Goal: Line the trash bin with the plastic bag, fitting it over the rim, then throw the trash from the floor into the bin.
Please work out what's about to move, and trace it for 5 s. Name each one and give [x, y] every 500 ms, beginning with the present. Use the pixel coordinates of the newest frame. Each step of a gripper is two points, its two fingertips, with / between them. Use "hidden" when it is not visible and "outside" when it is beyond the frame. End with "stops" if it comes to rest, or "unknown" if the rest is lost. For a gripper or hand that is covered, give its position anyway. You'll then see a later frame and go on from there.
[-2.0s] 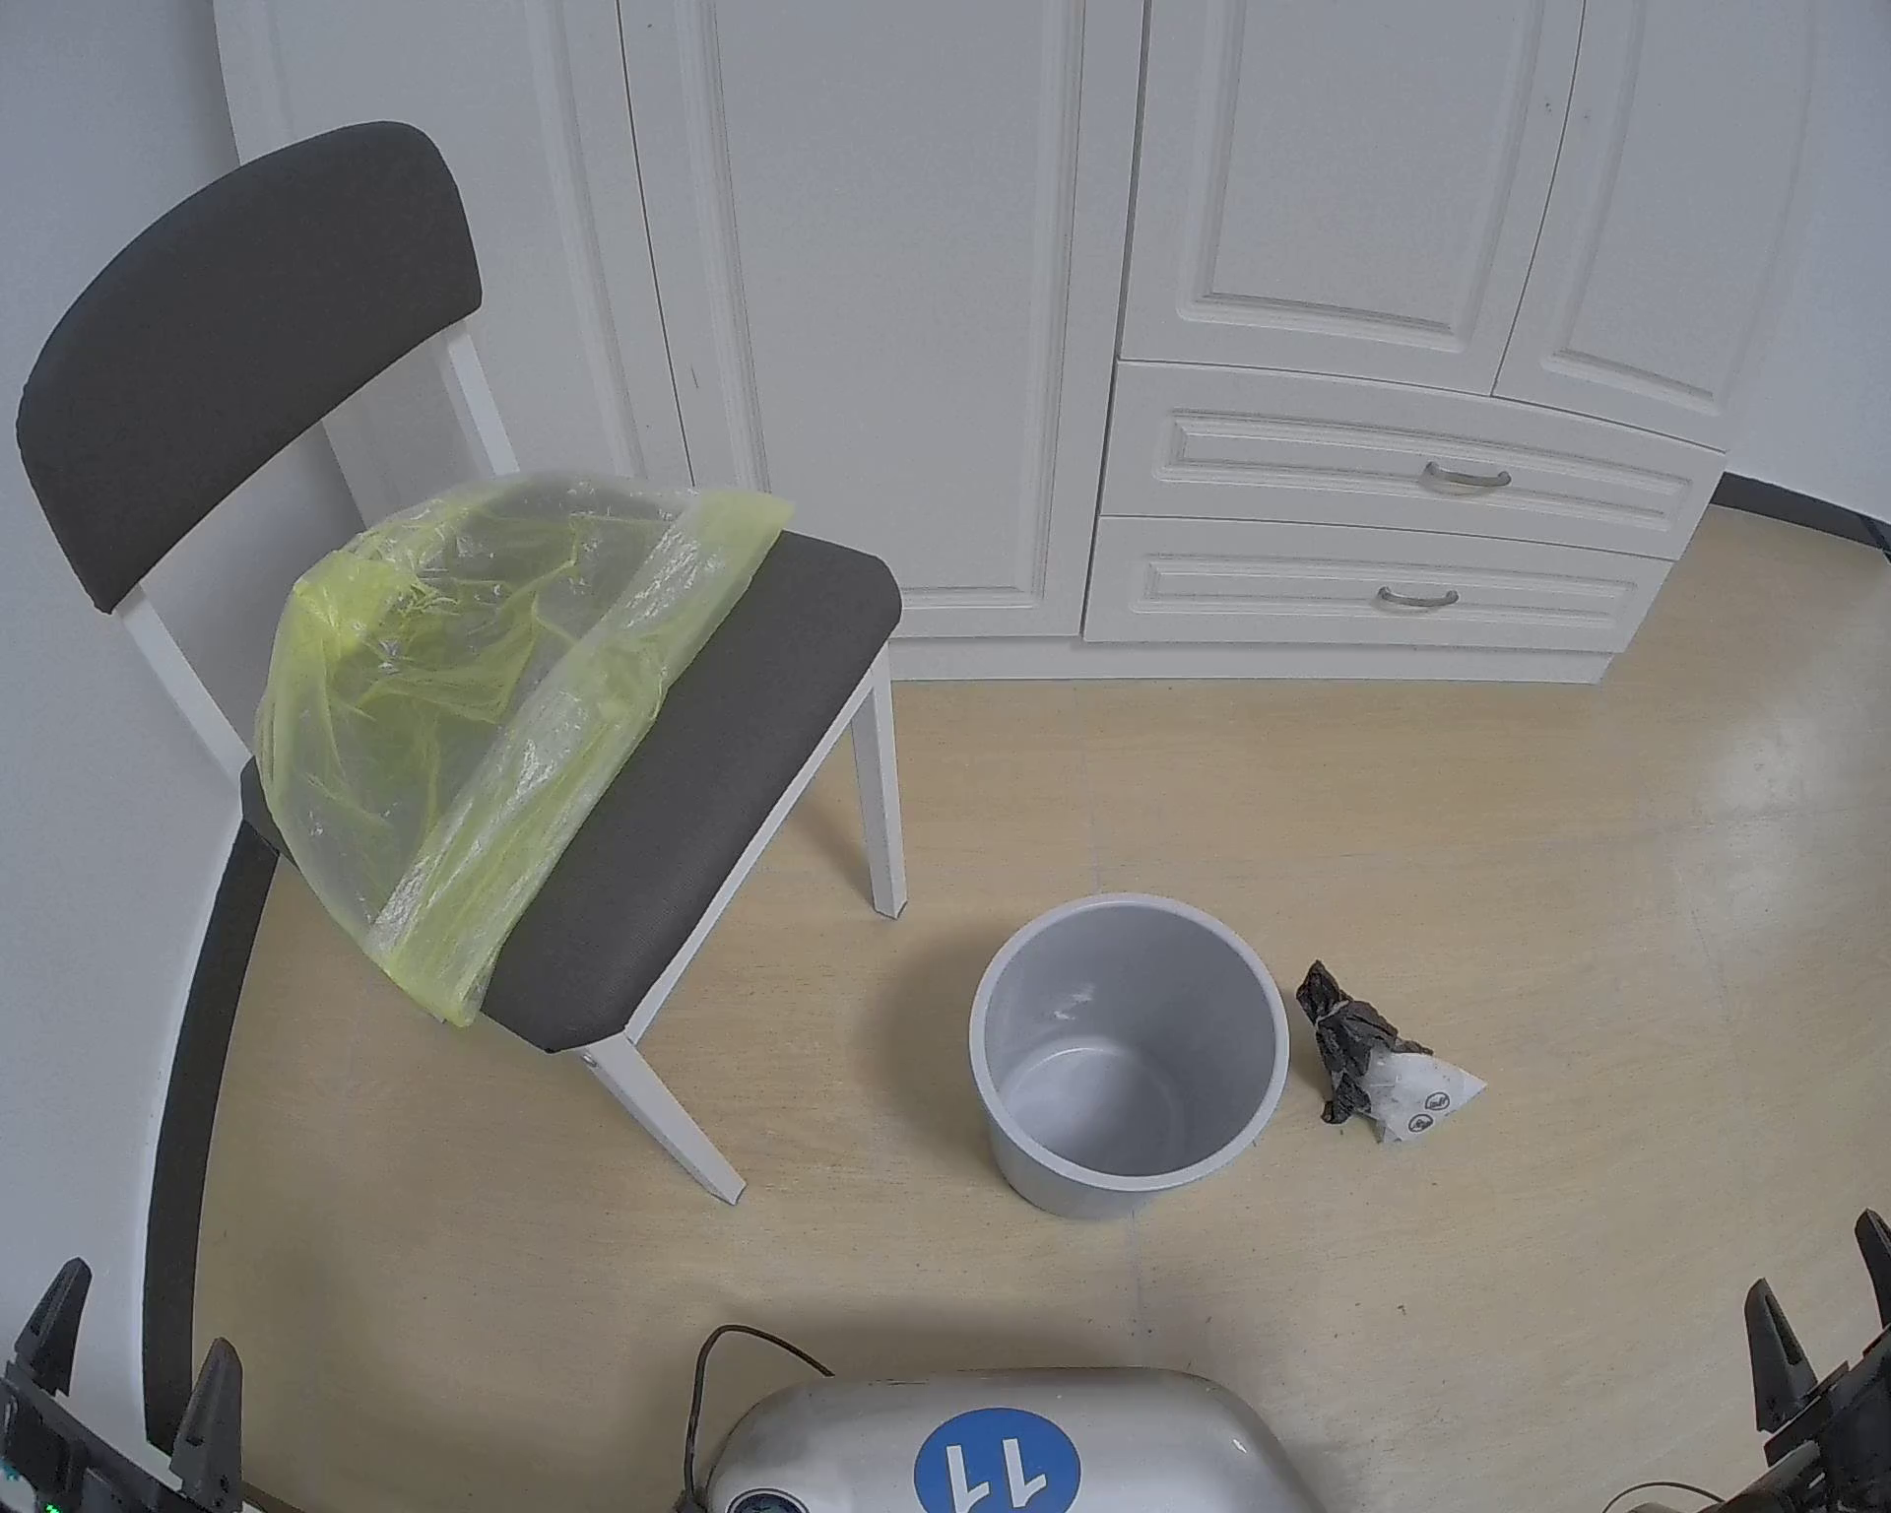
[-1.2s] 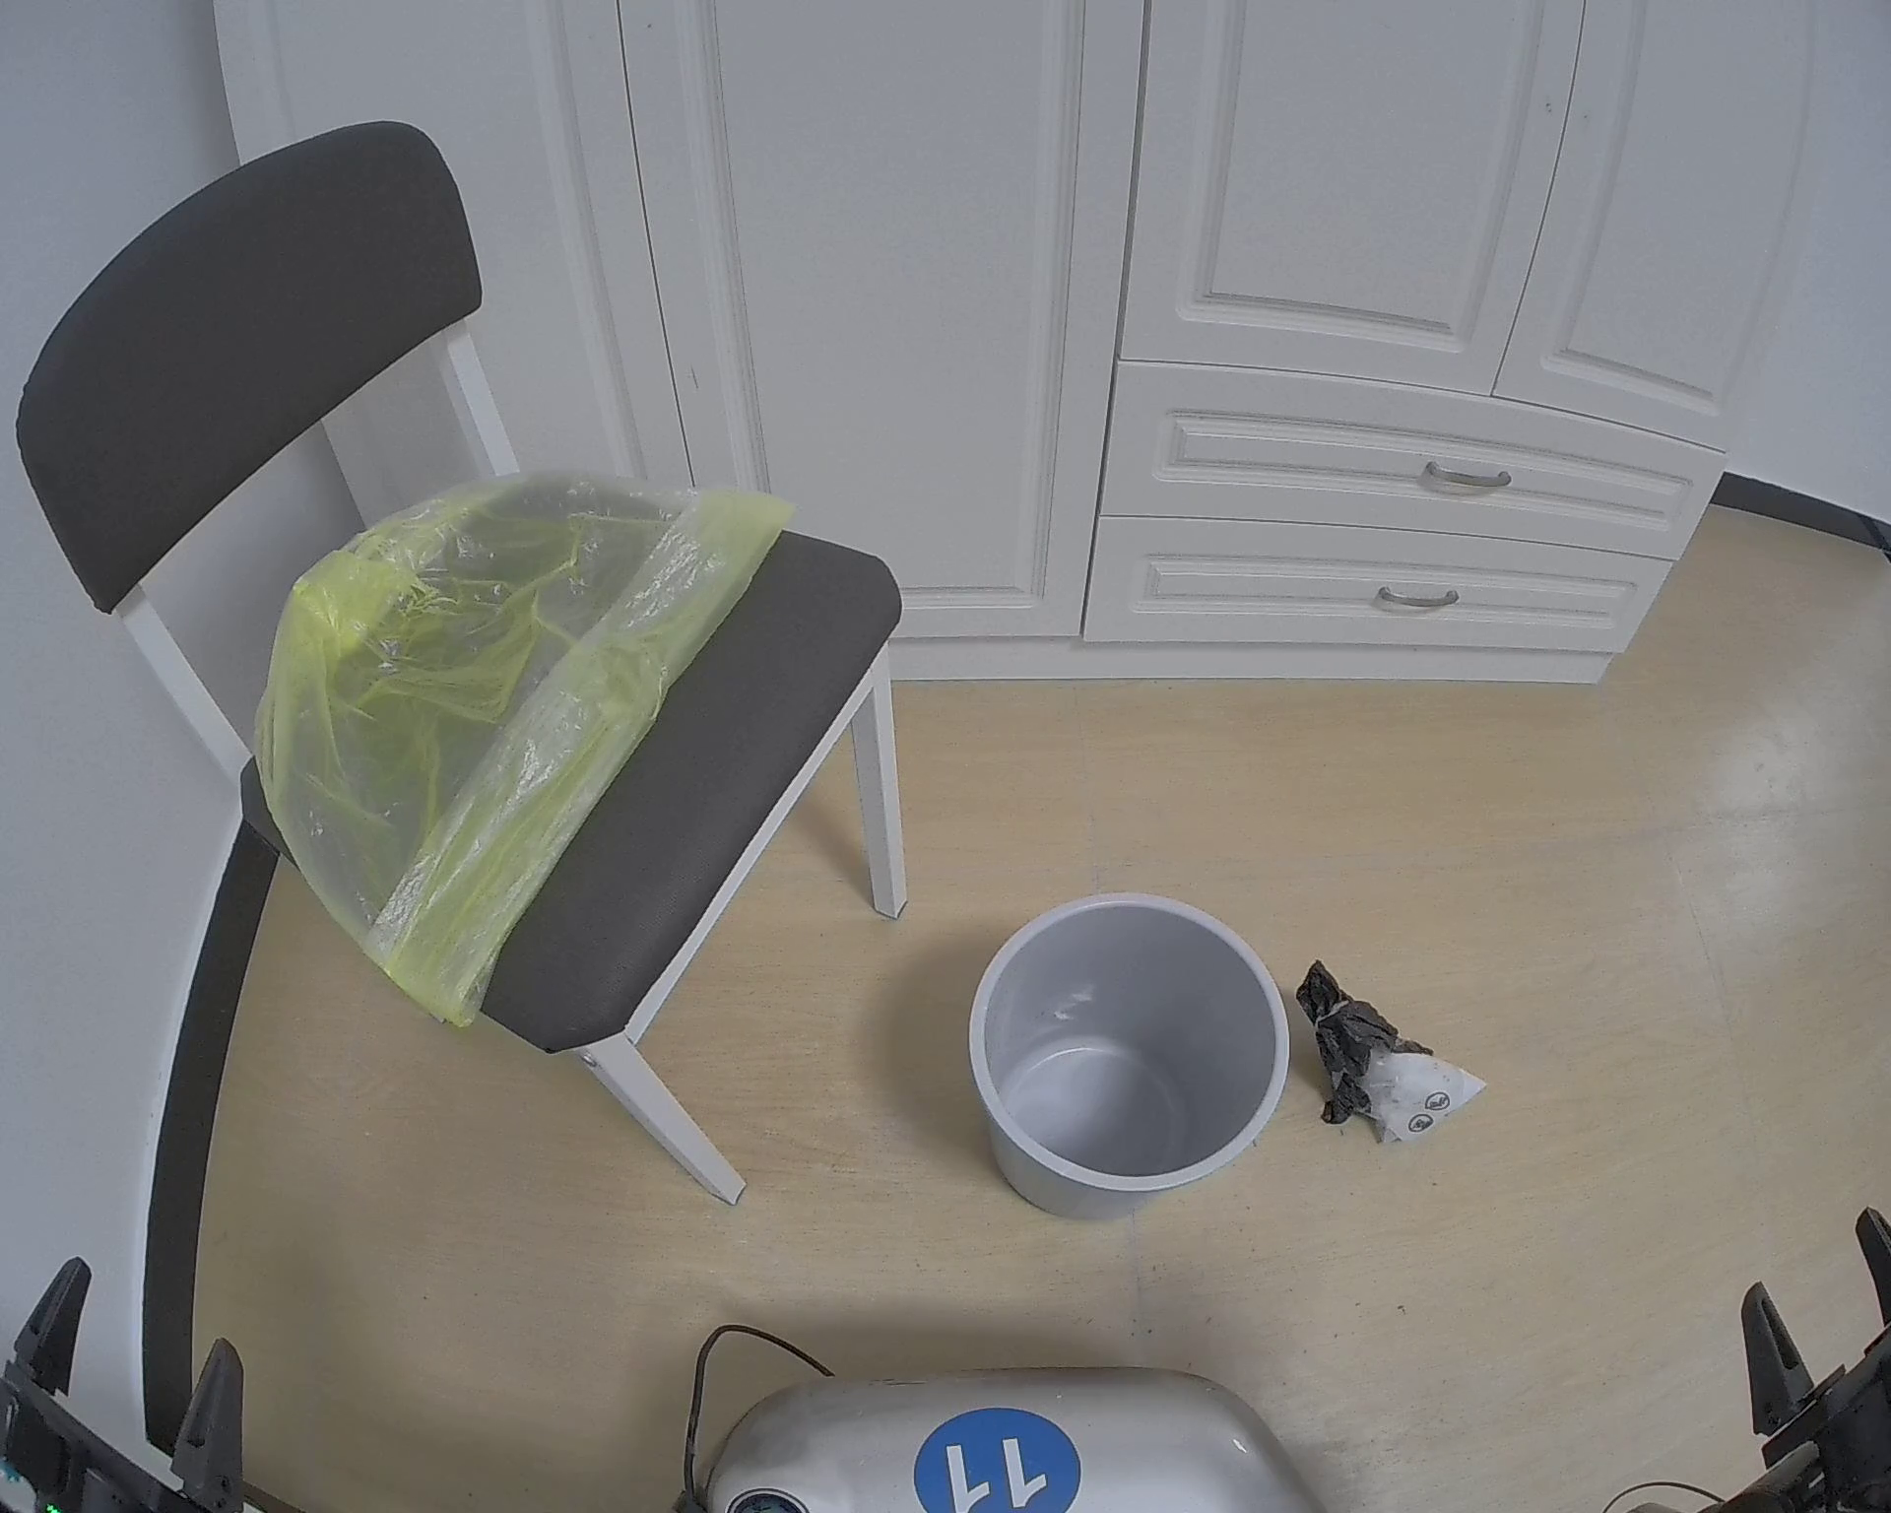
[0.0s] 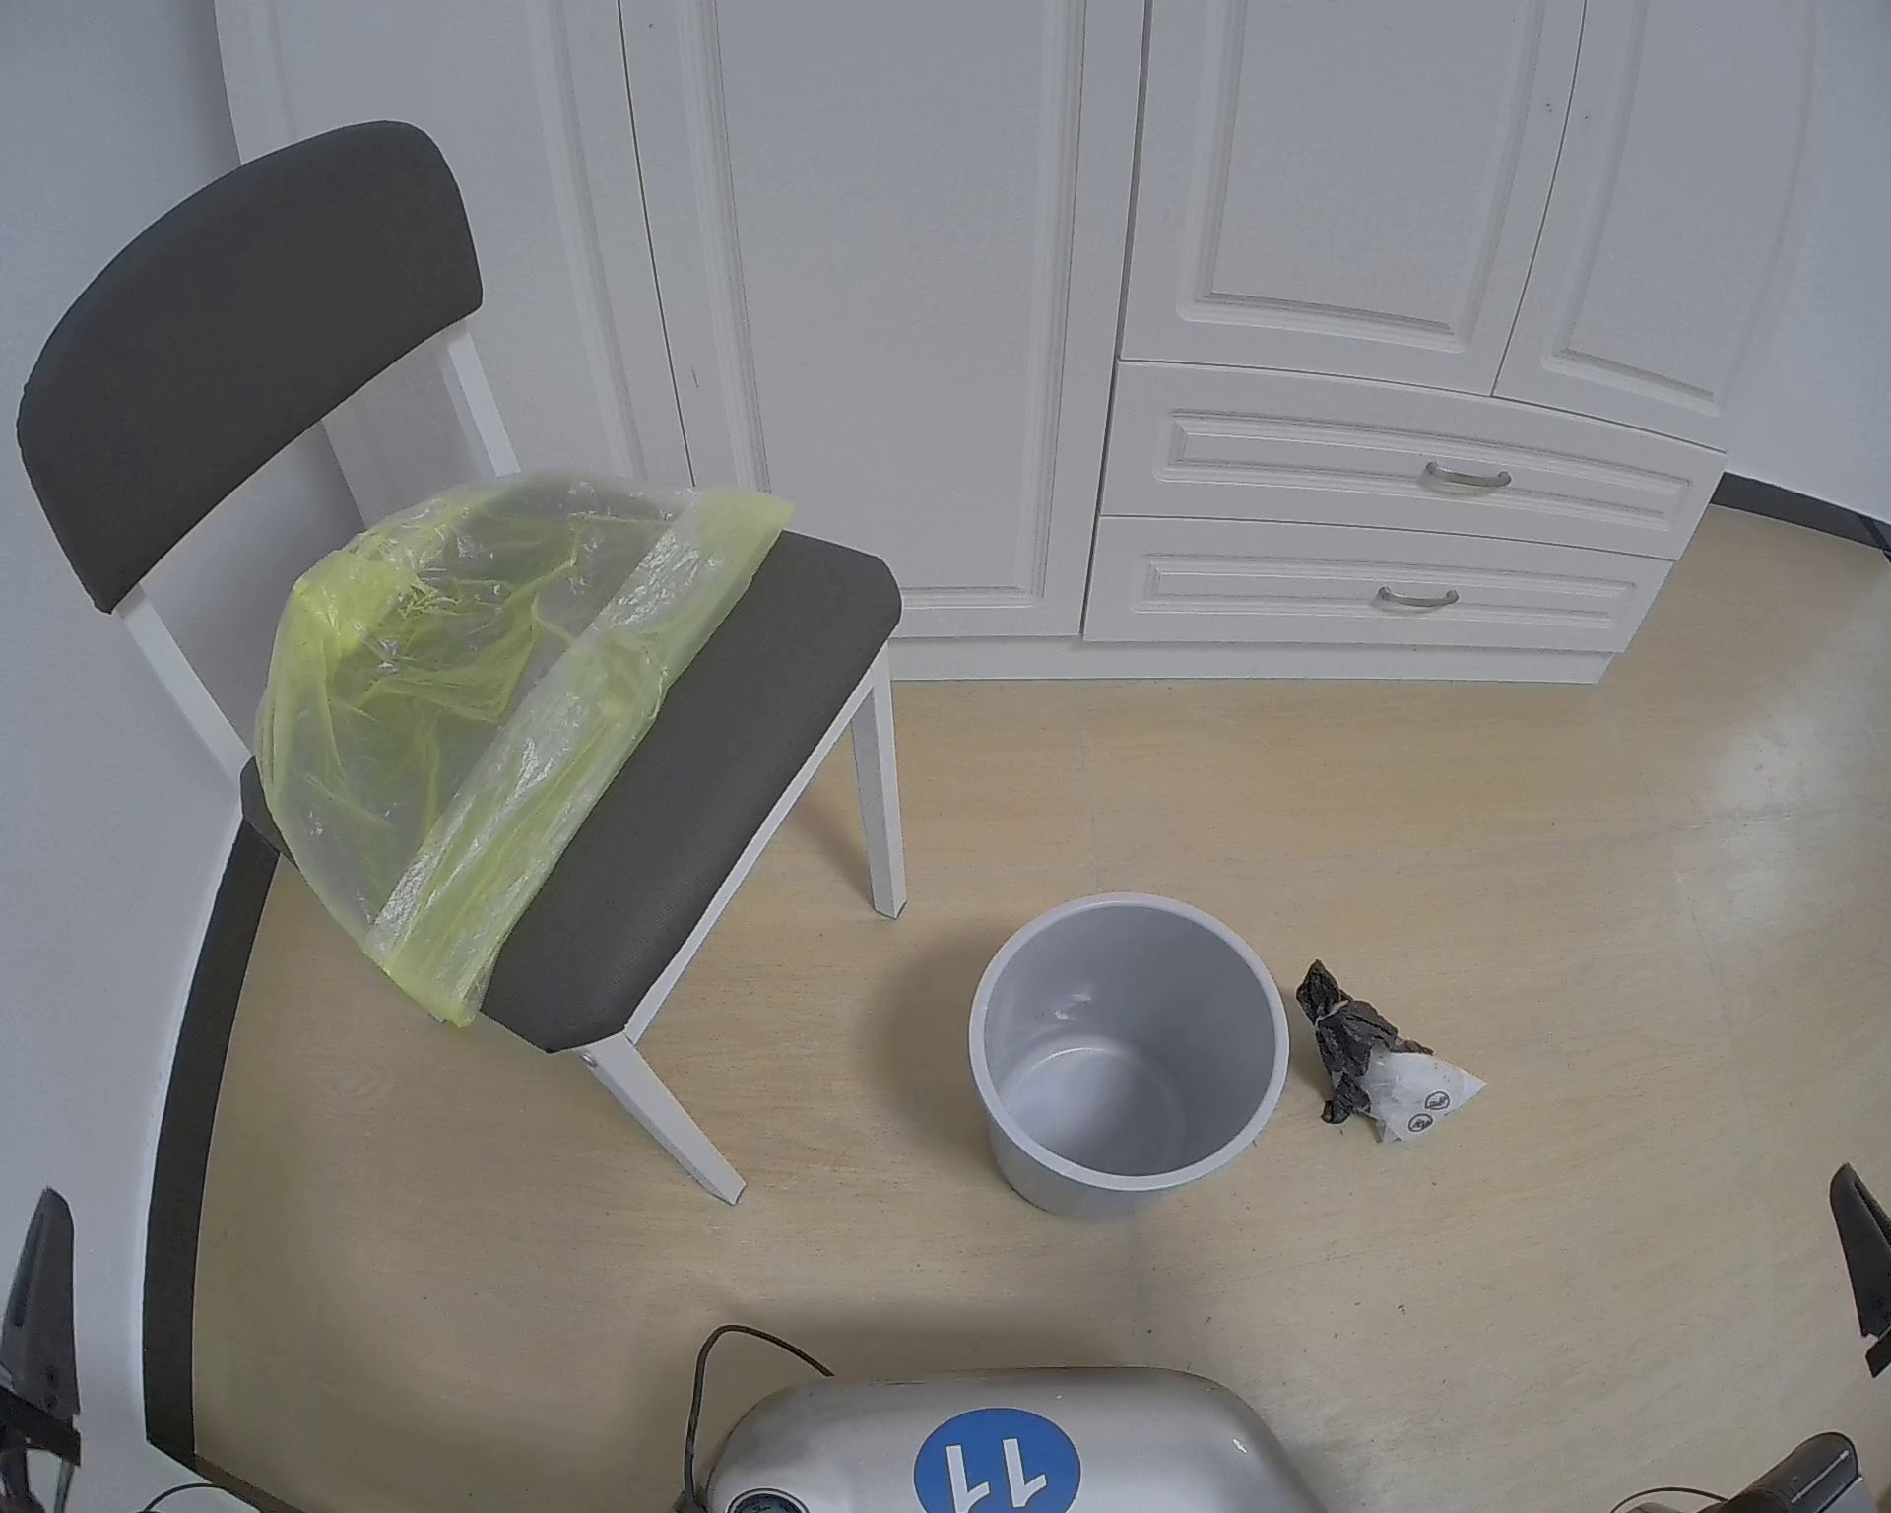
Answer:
robot's left gripper: outside/[61, 1201] [52, 929]/[190, 963] [233, 829]/[416, 856] [249, 856]/[435, 900] [293, 850]/[482, 927] [345, 866]/[526, 961] [352, 905]/[518, 1000] [322, 902]/[470, 1000] [300, 897]/[442, 994] [233, 837]/[374, 936] [279, 829]/[417, 923]
robot's right gripper: [1843, 1174]/outside [1815, 946]/outside [1816, 810]/outside [1708, 713]/[1813, 762] [1637, 777]/[1756, 801] [1642, 784]/[1761, 802] [1640, 794]/[1759, 807] [1636, 789]/[1755, 803] [1645, 778]/[1762, 795] stops

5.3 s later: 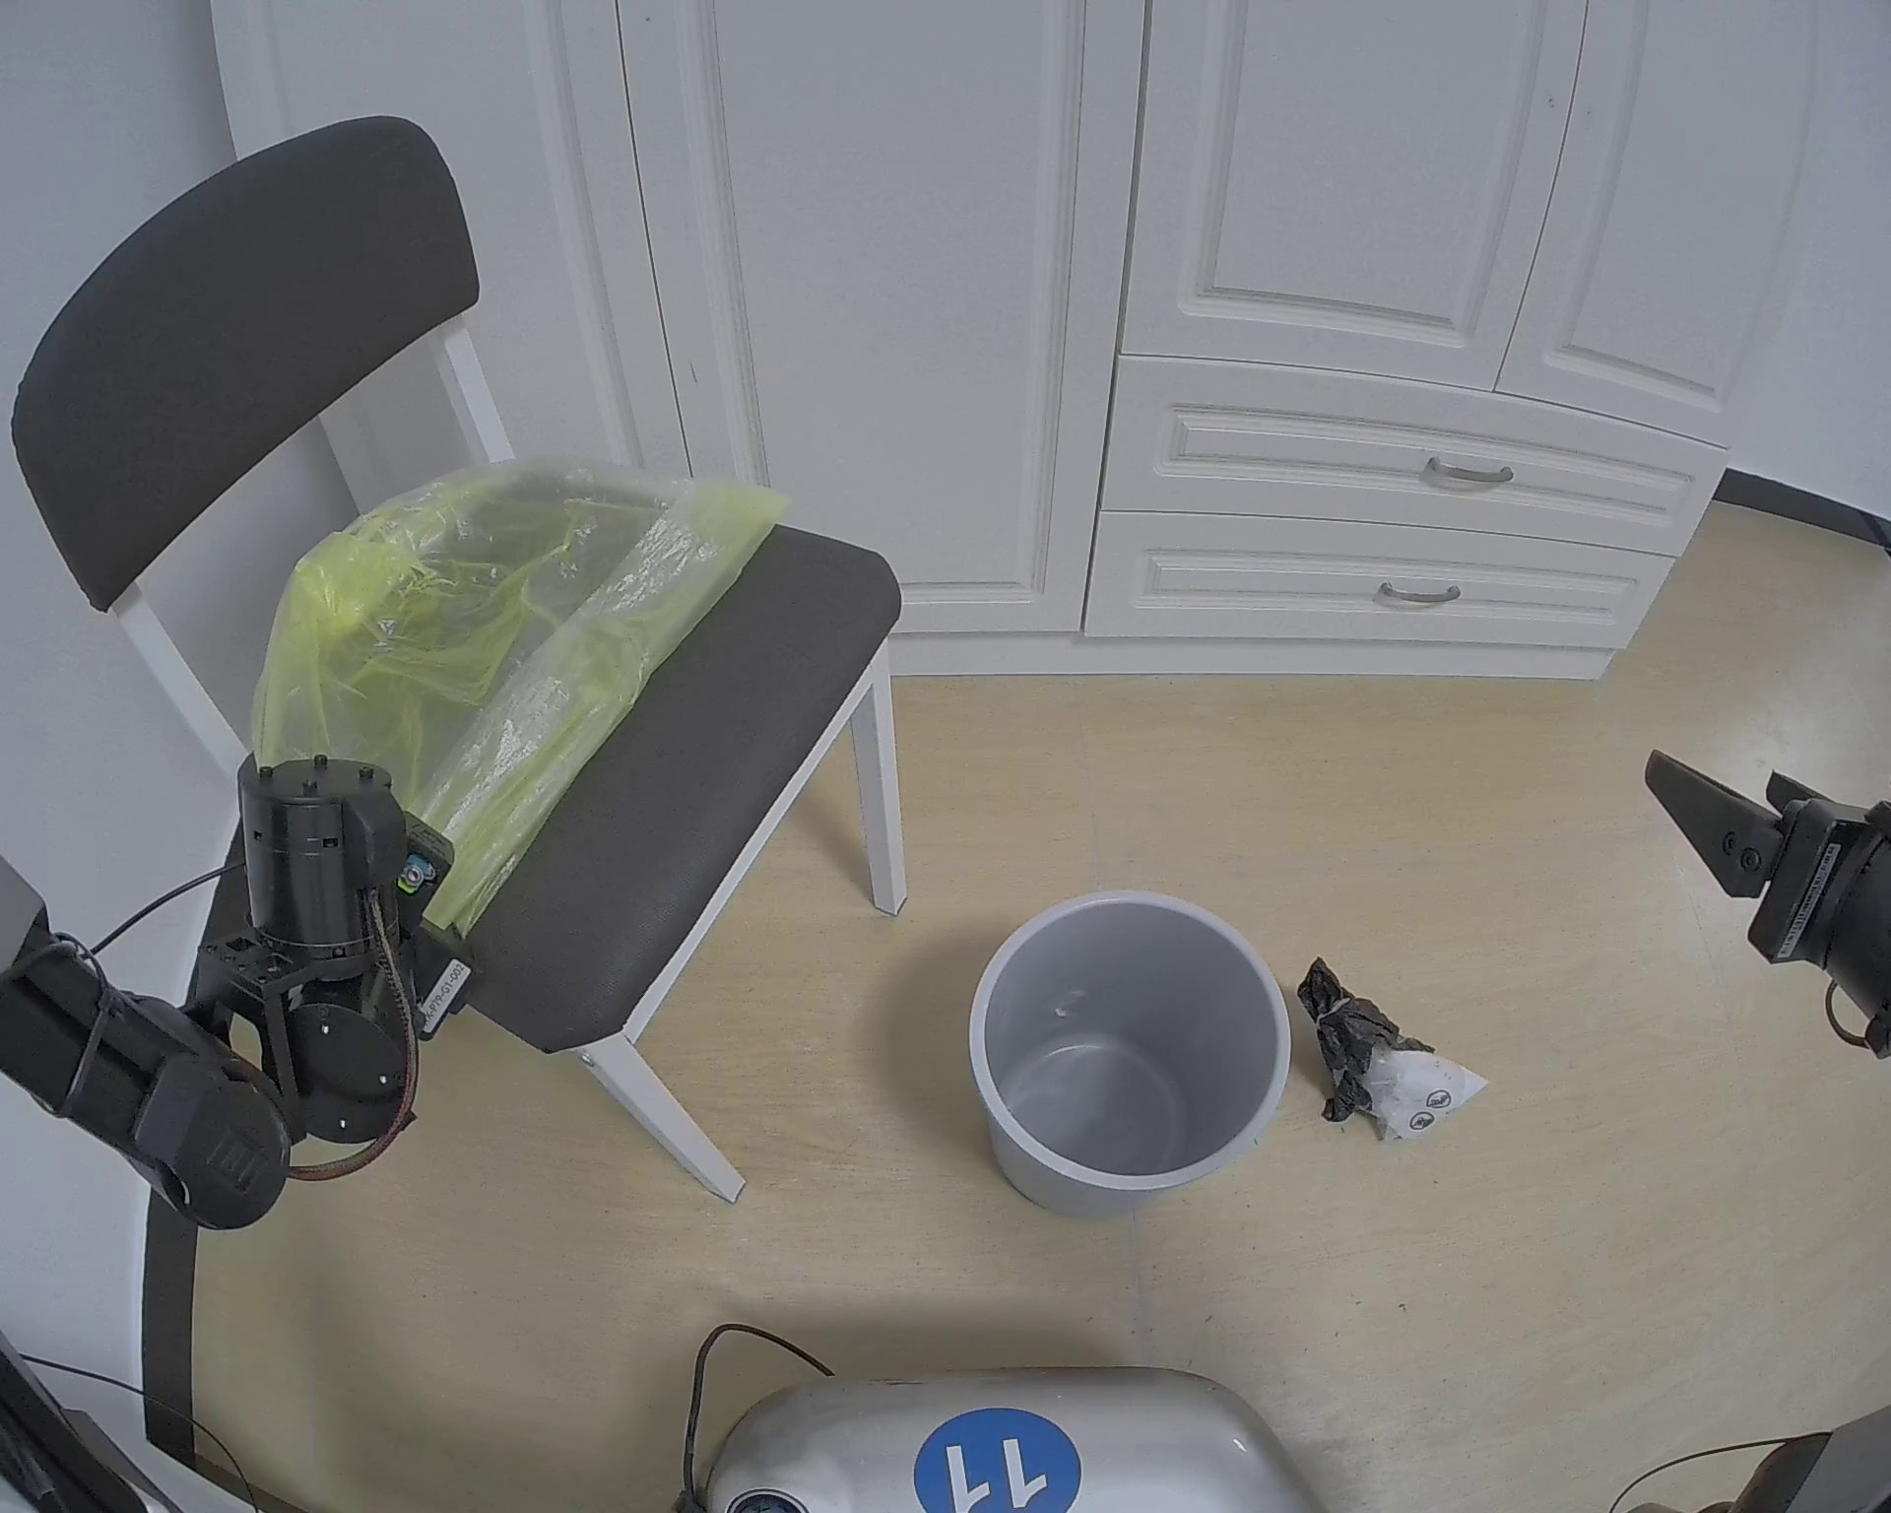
yellow plastic bag: [482, 668] [476, 671] [470, 671] [458, 659] [467, 650] [496, 659] [628, 662] [760, 664] [834, 695] [895, 733] [953, 804]
robot's left gripper: [308, 836]/[444, 934] [270, 826]/[399, 924] [257, 840]/[375, 928] [305, 861]/[312, 866] [302, 811]/[310, 815] [387, 715]/[397, 719] [526, 685]/[538, 689] [651, 635]/[664, 639] [704, 619]/[719, 622] [777, 685]/[793, 690] [878, 747]/[897, 756]
robot's right gripper: [1659, 763]/[1773, 784] [1662, 761]/[1775, 782] [1666, 761]/[1778, 782] [1659, 783]/[1771, 797] [1663, 820]/[1773, 814] [1672, 833]/[1779, 818] [1681, 859]/[1791, 835] [1675, 900]/[1790, 854] [1666, 915]/[1781, 863] [1609, 738]/[1724, 713] [1470, 852]/[1600, 815]

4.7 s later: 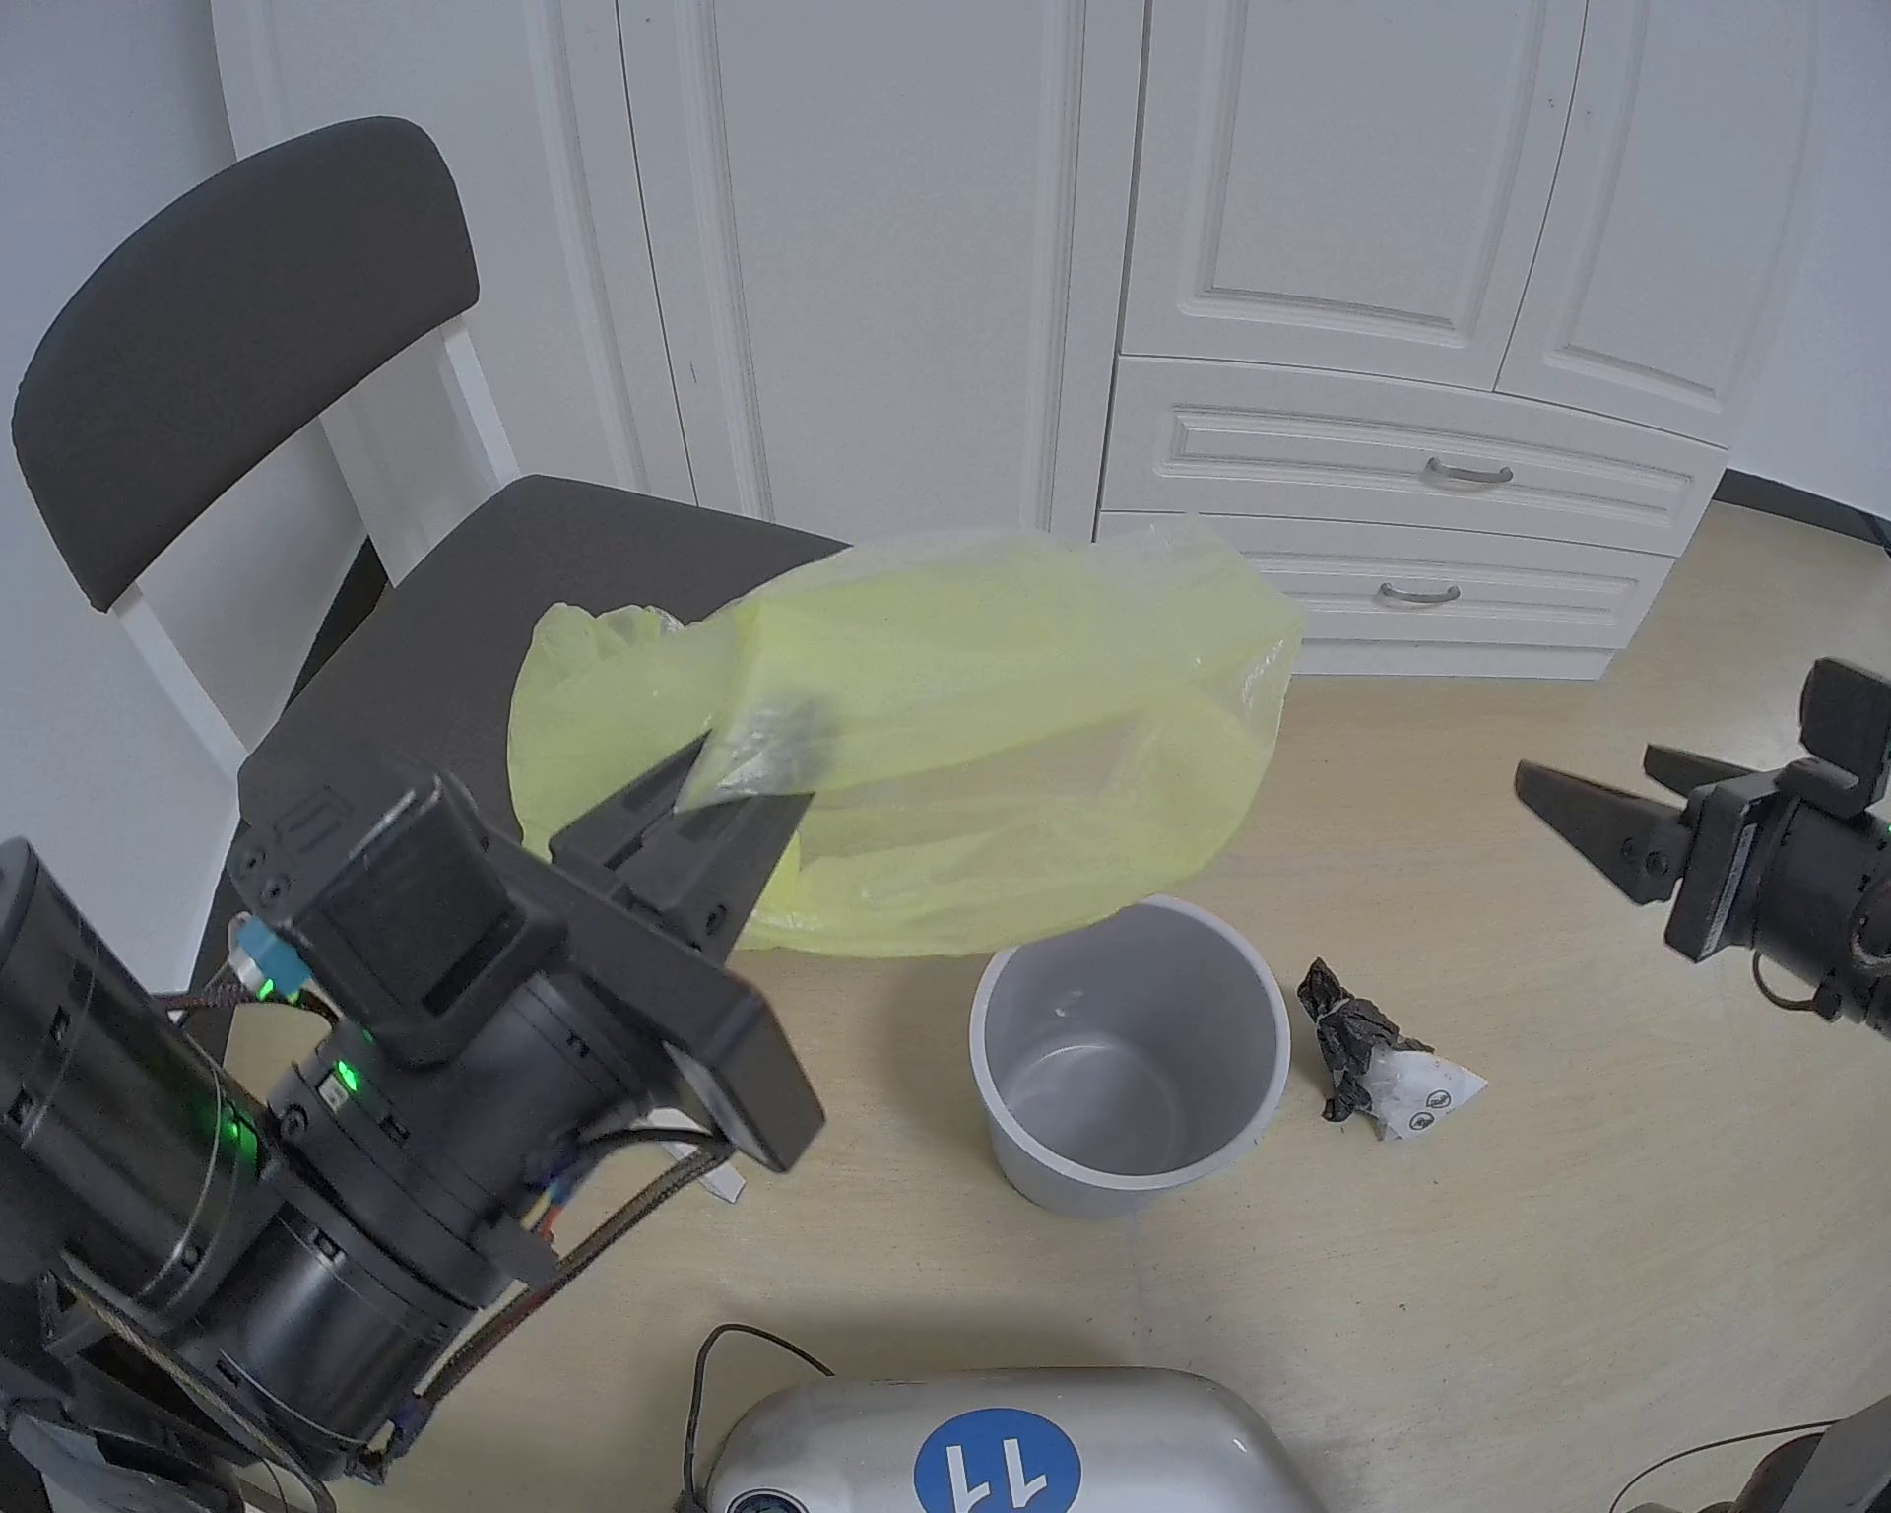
yellow plastic bag: [919, 748] [975, 842] [1034, 975] [1091, 997] [1100, 991] [1031, 921] [972, 865] [944, 891] [947, 963] [966, 1054] [991, 1084]
robot's left gripper: [813, 727]/[829, 733] [951, 762]/[973, 774] [1016, 814]/[1043, 832] [980, 798]/[1005, 813] [874, 753]/[892, 760] [869, 734]/[887, 741] [917, 744]/[937, 752] [914, 862]/[933, 879] [904, 891]/[923, 911] [873, 1066]/[889, 1096] [777, 1112]/[791, 1149]
robot's right gripper: [1525, 778]/[1647, 761] [1466, 863]/[1596, 821] [1493, 844]/[1616, 801] [1515, 846]/[1630, 797] [1485, 878]/[1611, 823] [1454, 912]/[1598, 818] [1325, 930]/[1485, 854] [1353, 800]/[1490, 796] [1323, 860]/[1441, 859] [1327, 839]/[1433, 855] [1313, 889]/[1410, 902]

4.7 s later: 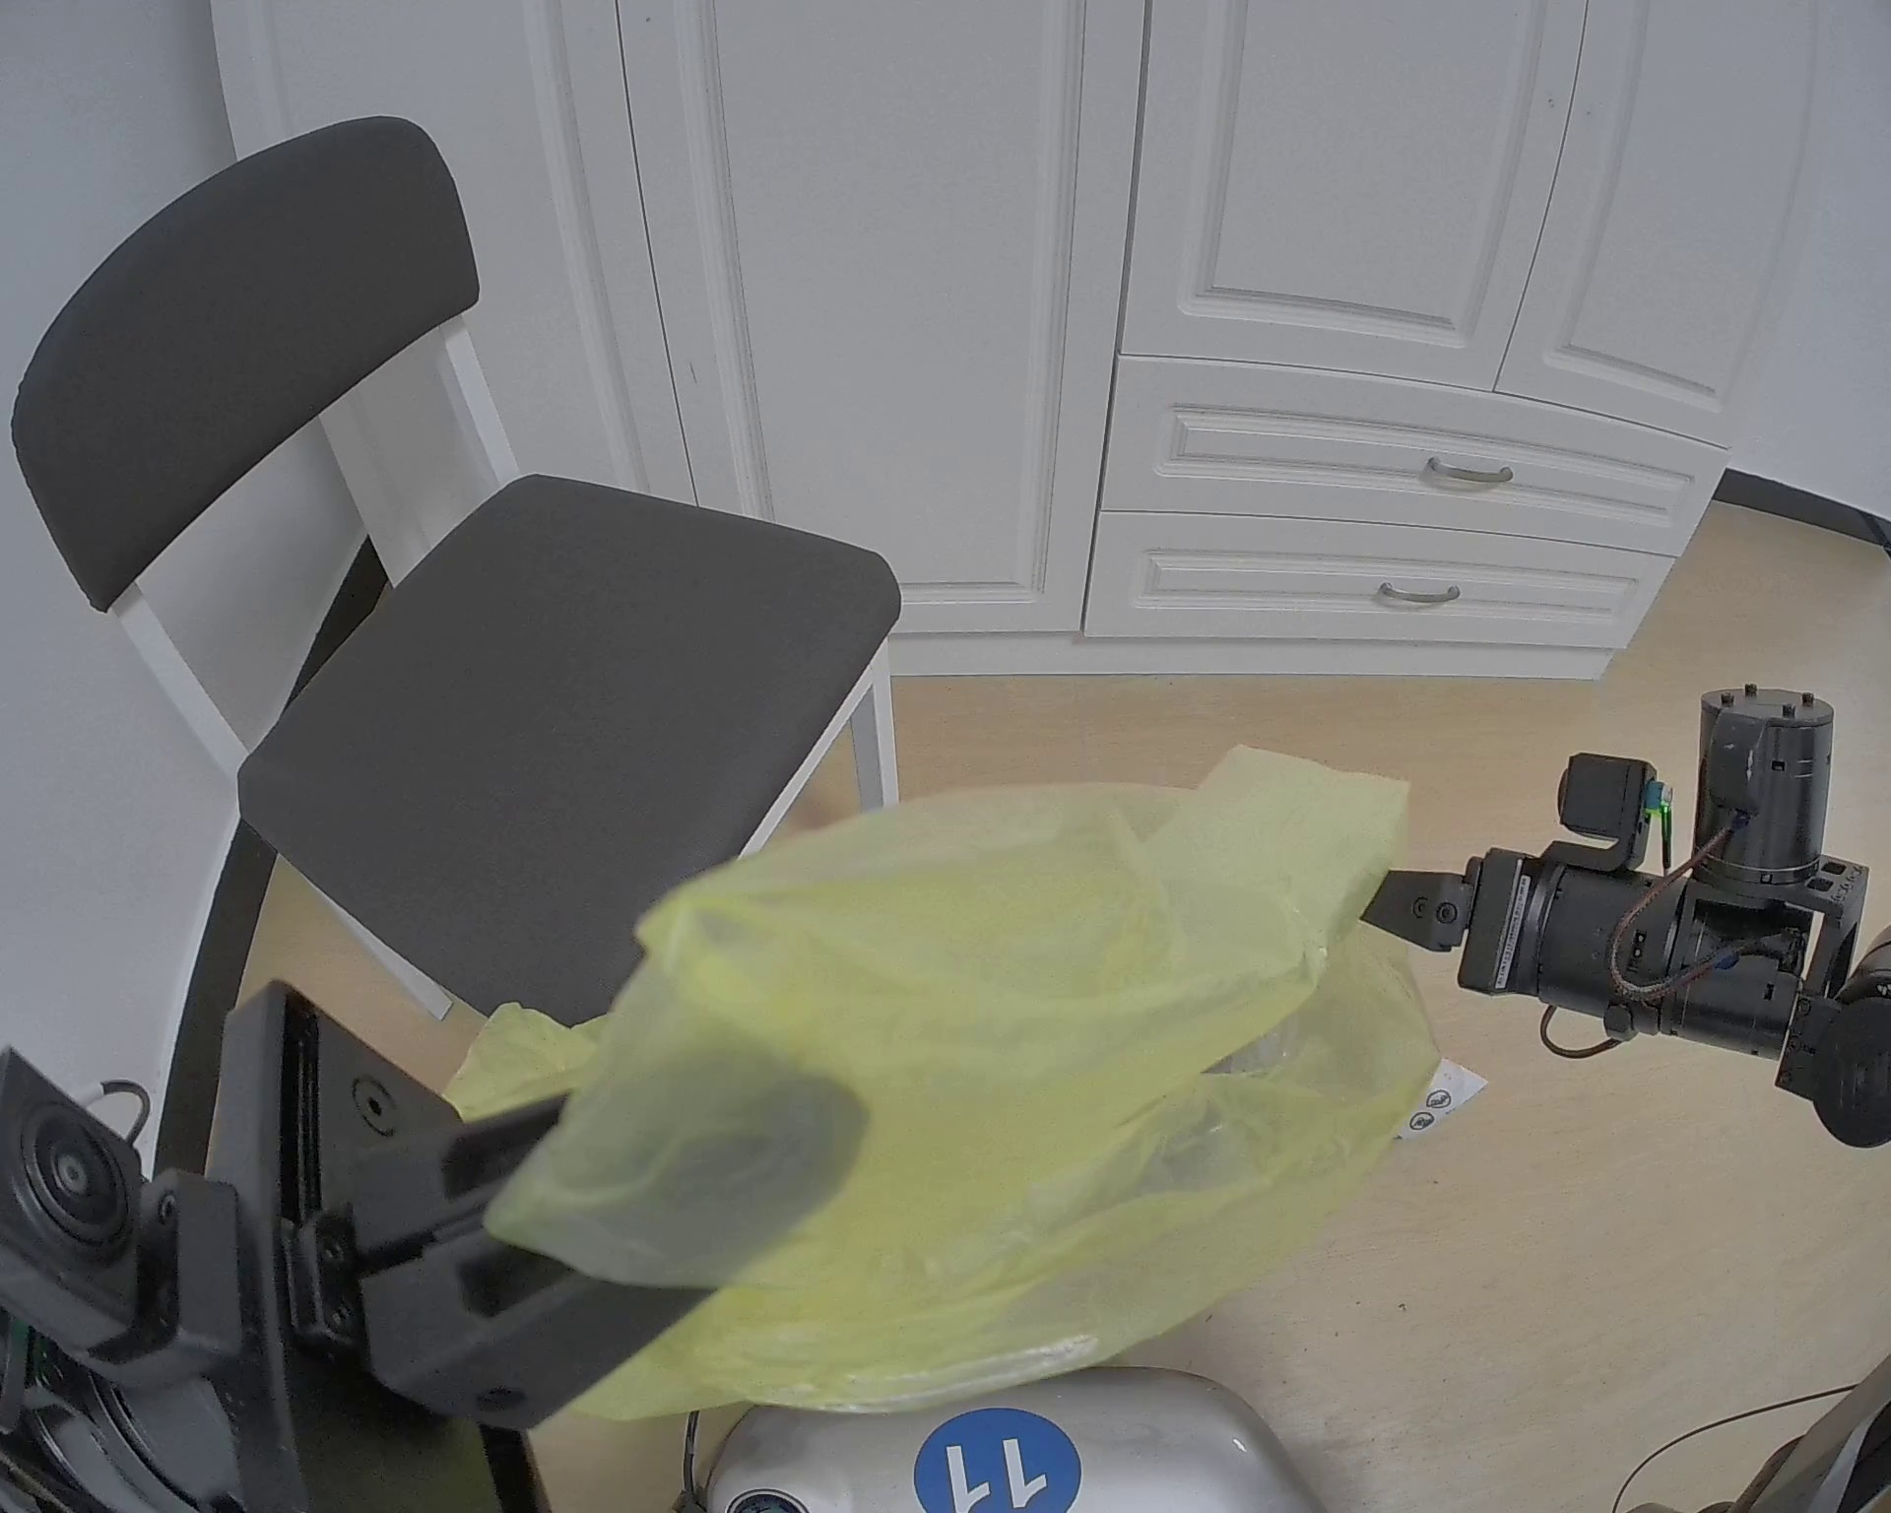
yellow plastic bag: [969, 1093] [1010, 1077] [1058, 1057] [1201, 1006] [1224, 982] [1226, 972] [1210, 1012] [1179, 1059] [1149, 1068] stops
robot's left gripper: [831, 1098]/[846, 1131] [776, 1115]/[791, 1151] [842, 996]/[857, 1021] [931, 844]/[948, 853] [909, 845]/[924, 849] [809, 818]/[823, 820] [808, 879]/[821, 882] [802, 921]/[814, 926] [773, 933]/[784, 939] [730, 923]/[741, 928] [712, 914]/[723, 919]
robot's right gripper: [1315, 882]/[1413, 895] [1346, 885]/[1398, 892] [1433, 854]/[1438, 854] [1553, 832]/[1557, 832] [1568, 809]/[1573, 807] [1572, 809]/[1578, 807] [1570, 884]/[1577, 879] [1544, 921]/[1552, 916] [1524, 998]/[1531, 992] [1574, 981]/[1581, 975] [1591, 979]/[1597, 974]

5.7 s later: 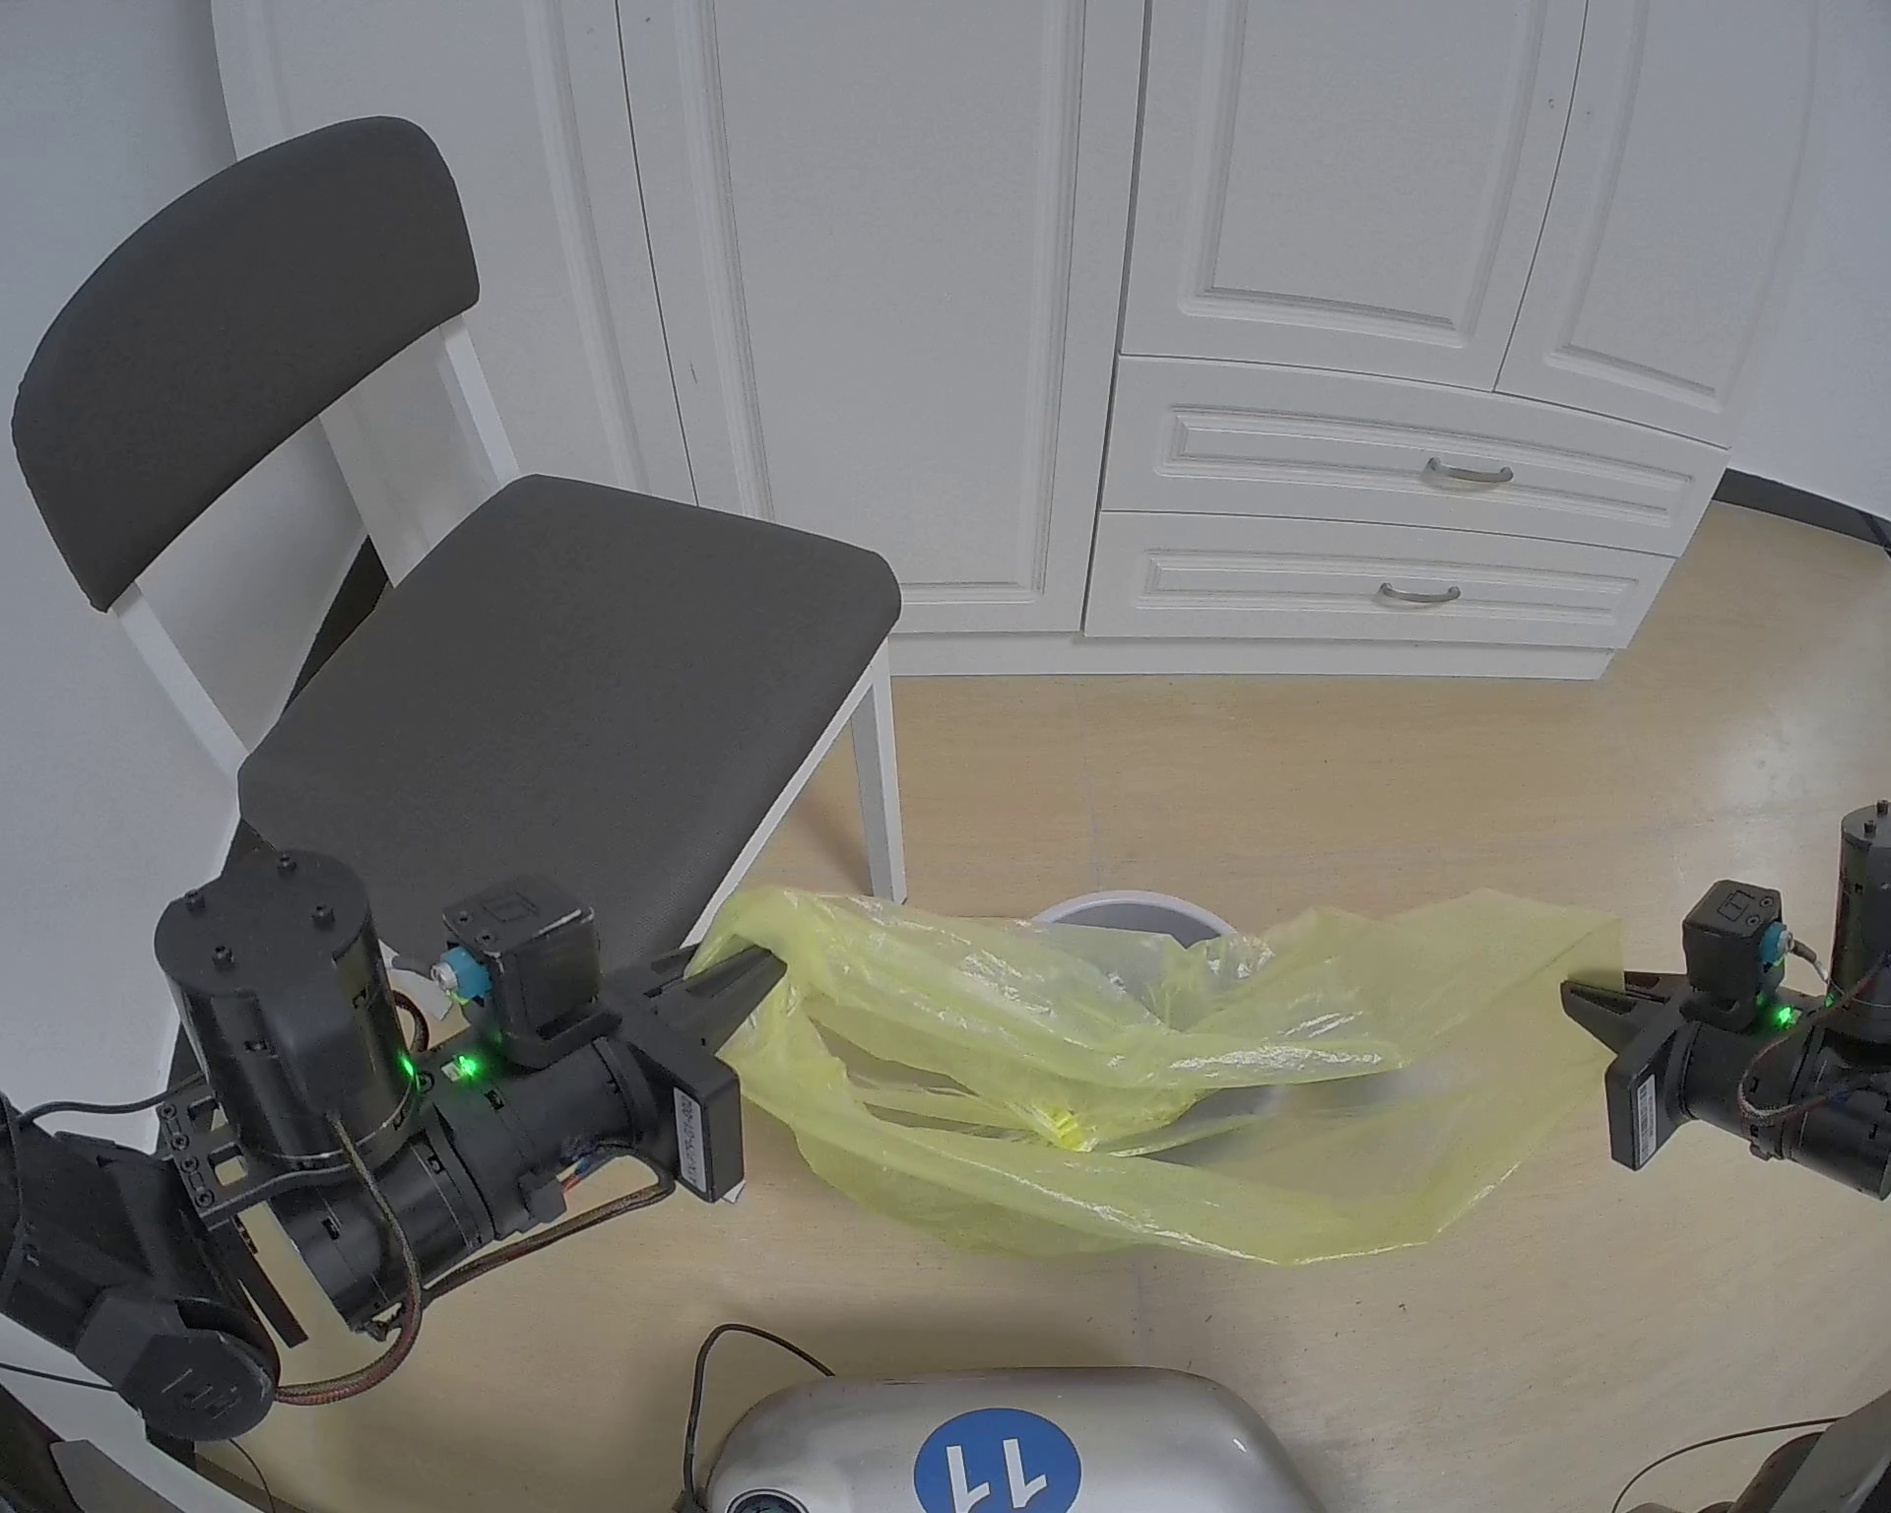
yellow plastic bag: [1158, 1073] [1211, 1064] [1241, 1057] [1227, 1050] [1191, 1036] [1155, 1022] [1154, 1030] [1153, 1037] [1149, 1043] [1125, 1050] [1120, 1051]
robot's left gripper: [771, 952]/[782, 958] [920, 884]/[932, 890] [1103, 921]/[1115, 925] [1101, 928]/[1111, 931] [1045, 938]/[1054, 939] [1030, 877]/[1037, 876] [1085, 856]/[1092, 855] [1090, 882]/[1097, 881] [1042, 897]/[1049, 896] [1004, 908]/[1011, 906] [993, 918]/[1000, 917]
robot's right gripper: [1568, 991]/[1575, 985] [1485, 969]/[1492, 963] [1367, 999]/[1374, 992] [1275, 988]/[1283, 984] [1221, 995]/[1228, 992] [1242, 961]/[1248, 960] [1301, 919]/[1306, 919] [1279, 942]/[1284, 942] [1231, 974]/[1237, 974] [1165, 996]/[1171, 996] [1166, 1011]/[1173, 1010]

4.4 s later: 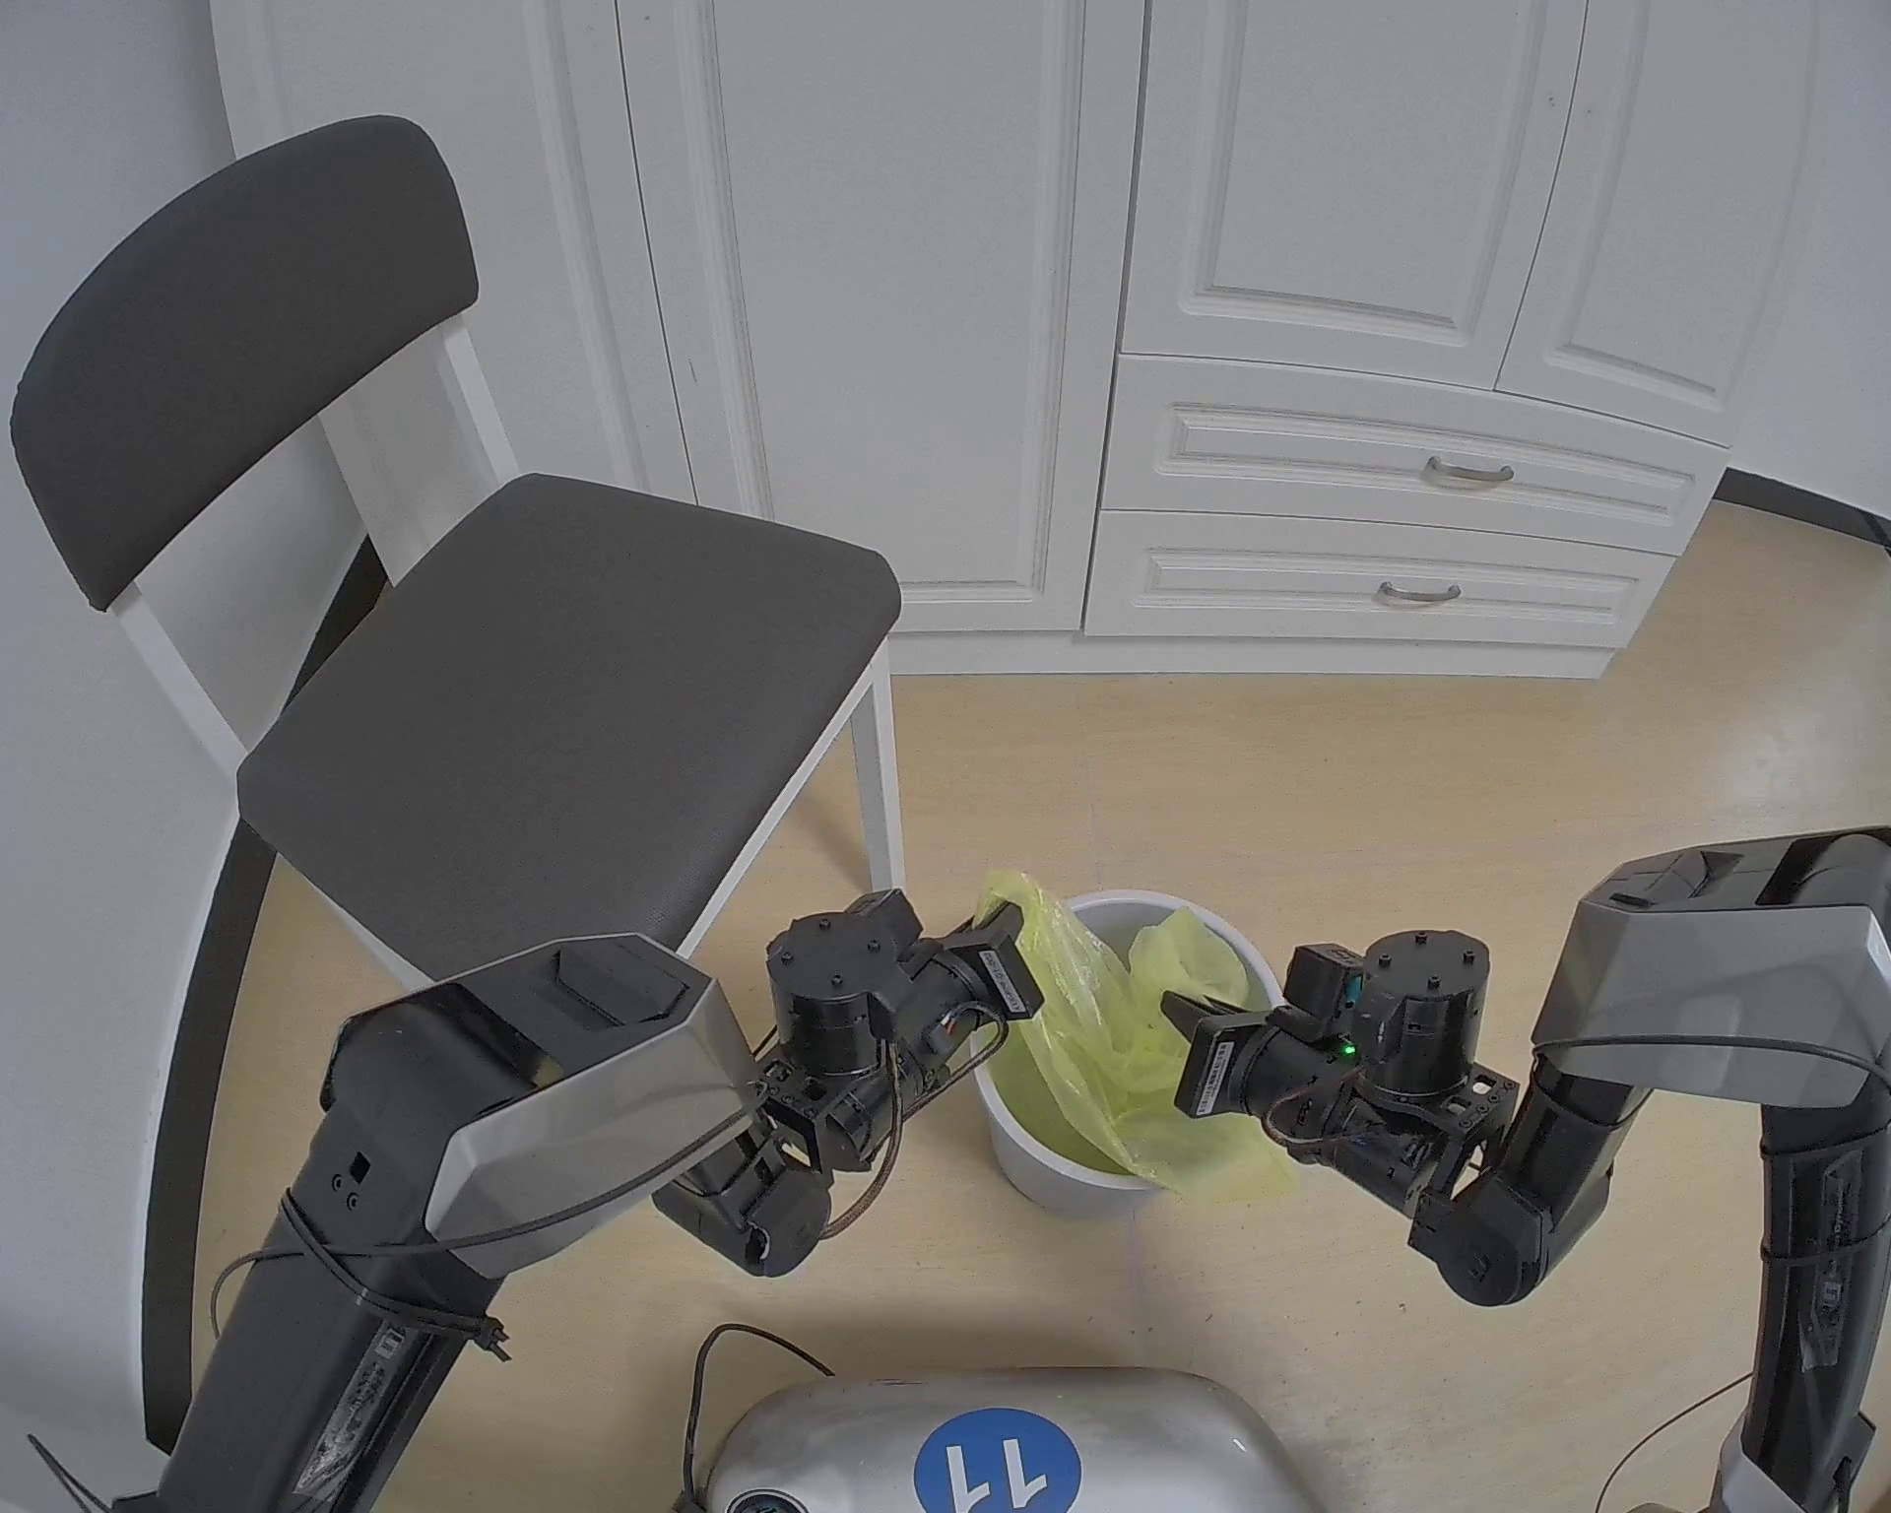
yellow plastic bag: [1126, 1049] [1120, 1052] [1120, 1046] [1118, 1038] [1140, 1054] [1151, 1068] [1150, 1074] [1156, 1090] [1159, 1112] [1162, 1134] [1164, 1147]
robot's left gripper: [1011, 908]/[1018, 907] [993, 918]/[1000, 916] [991, 913]/[998, 913] [983, 906]/[989, 905] [985, 930]/[991, 929] [994, 967]/[1001, 967] [911, 1005]/[918, 1007] [896, 1047]/[902, 1050] [891, 1092]/[898, 1096] [892, 1120]/[897, 1124] [917, 1090]/[923, 1093]
robot's right gripper: [1168, 999]/[1175, 998] [1163, 1000]/[1169, 1000] [1165, 1019]/[1171, 1020] [1158, 986]/[1164, 988] [1252, 935]/[1258, 936] [1324, 938]/[1330, 938] [1372, 1000]/[1378, 998] [1437, 1070]/[1443, 1066] [1468, 1109]/[1474, 1104] [1471, 1141]/[1476, 1136] [1416, 1161]/[1422, 1157]

